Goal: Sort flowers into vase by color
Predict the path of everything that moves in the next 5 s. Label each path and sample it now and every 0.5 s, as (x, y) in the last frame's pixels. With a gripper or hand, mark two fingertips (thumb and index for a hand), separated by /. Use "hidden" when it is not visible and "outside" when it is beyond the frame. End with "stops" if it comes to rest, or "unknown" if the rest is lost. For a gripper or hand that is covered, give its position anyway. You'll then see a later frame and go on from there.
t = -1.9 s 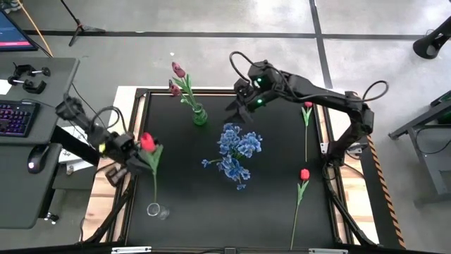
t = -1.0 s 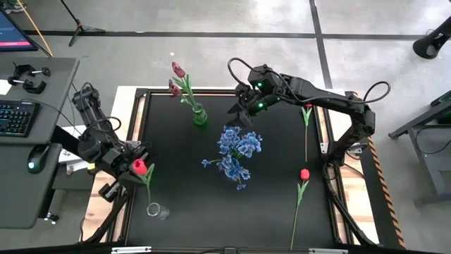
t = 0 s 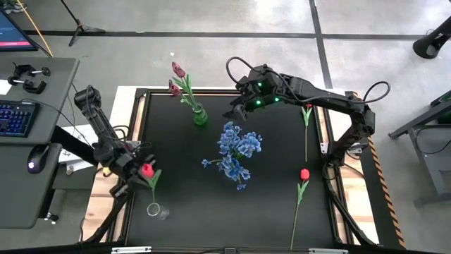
red tulip: (151, 183) (159, 188) stops
red tulip: (307, 126) (307, 126) (307, 126) (307, 126) (307, 126) (307, 126) (307, 126) (307, 126) (307, 126) (303, 130) (289, 132)
left gripper: (151, 187)/(154, 184) (154, 191)/(158, 160) (146, 183)/(154, 163) (140, 147)/(148, 137) (146, 119)/(149, 111) (173, 118)/(175, 111) (194, 107)/(196, 101) (185, 99)/(187, 92) (185, 99)/(187, 92) (170, 95)/(175, 87) (166, 97)/(171, 88)
right gripper: (230, 104)/(222, 115) (230, 103)/(222, 114) (230, 103)/(222, 115) (239, 98)/(231, 111) (252, 93)/(245, 104) (267, 91)/(260, 96) (288, 100)/(280, 103) (310, 120)/(293, 122) (309, 119)/(290, 121) (302, 121)/(296, 122) (287, 128)/(284, 129)

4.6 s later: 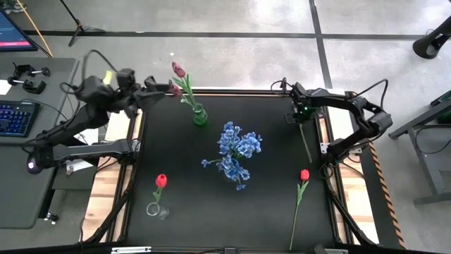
red tulip: (302, 131) (285, 132) (268, 133) (229, 145) (204, 160) (179, 175) (162, 185) (158, 187) (157, 192) (156, 196) (160, 198)
left gripper: (166, 95)/(172, 86) (166, 98)/(171, 89) (165, 101)/(170, 92) (164, 109)/(171, 100) (156, 110)/(164, 102) (149, 112)/(156, 104) (145, 112)/(152, 104) (145, 108)/(153, 101) (147, 106)/(154, 99) stops
right gripper: (301, 121)/(297, 122) (283, 129)/(281, 131) (266, 138)/(264, 141) (227, 152)/(227, 155) (201, 167)/(201, 170) (176, 182)/(175, 185) (159, 190)/(159, 194) (157, 191)/(157, 195) (154, 198)/(154, 202) (153, 201)/(153, 205) (154, 197)/(153, 207)

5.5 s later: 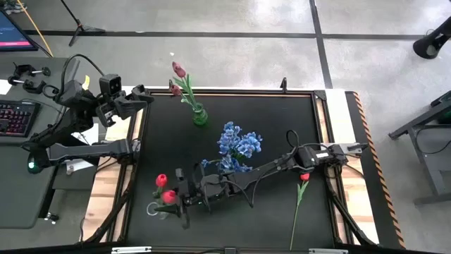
red tulip: (300, 202) (300, 202) (300, 202) (300, 202) (300, 202) (300, 202) (299, 203) (295, 210) (256, 219) (196, 227) (166, 224)
left gripper: (147, 104)/(154, 99) (147, 104)/(154, 99) (147, 105)/(154, 99) (148, 107)/(155, 102) (147, 111)/(154, 106) (146, 115)/(153, 110) (145, 116)/(153, 111) (145, 116)/(154, 111) (146, 115)/(154, 110) stops
right gripper: (155, 193)/(154, 209) (162, 190)/(164, 209) (194, 195)/(199, 212) (232, 209)/(238, 224) (258, 206)/(254, 218) (284, 202)/(271, 212) (296, 201)/(277, 206) (295, 208)/(284, 210) (257, 217)/(255, 220) (197, 226)/(198, 230) (163, 229)/(165, 231)

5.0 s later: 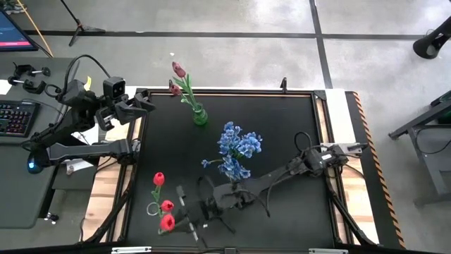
red tulip: (166, 224) (159, 204) (157, 195) (157, 212) stops
left gripper: (147, 111)/(156, 107) (147, 111)/(156, 107) (148, 110)/(156, 104) (148, 109)/(156, 104) (149, 109)/(157, 103) (156, 125)/(162, 118) (155, 128)/(157, 126) (162, 131)/(164, 129) (170, 132)/(171, 130) (171, 134)/(172, 132) (172, 135)/(173, 133)
right gripper: (163, 229)/(165, 231) (156, 203)/(157, 207) (154, 198)/(154, 202) (153, 189)/(152, 205) (165, 172)/(171, 195) (202, 146)/(204, 159) (237, 131)/(238, 140) (257, 134)/(258, 139) (281, 143)/(281, 145) (279, 145)/(279, 147) (278, 147)/(278, 149)

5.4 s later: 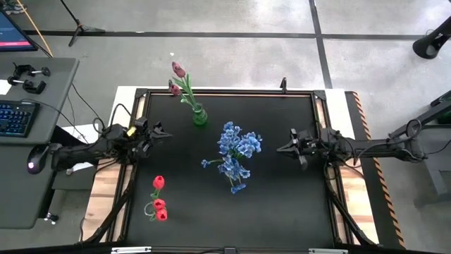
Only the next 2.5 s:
right gripper: (276, 149)/(276, 151) (285, 143)/(285, 145) stops
human hand: outside outside outside (9, 189)/(23, 173) (19, 168)/(29, 153) (22, 162)/(31, 148)

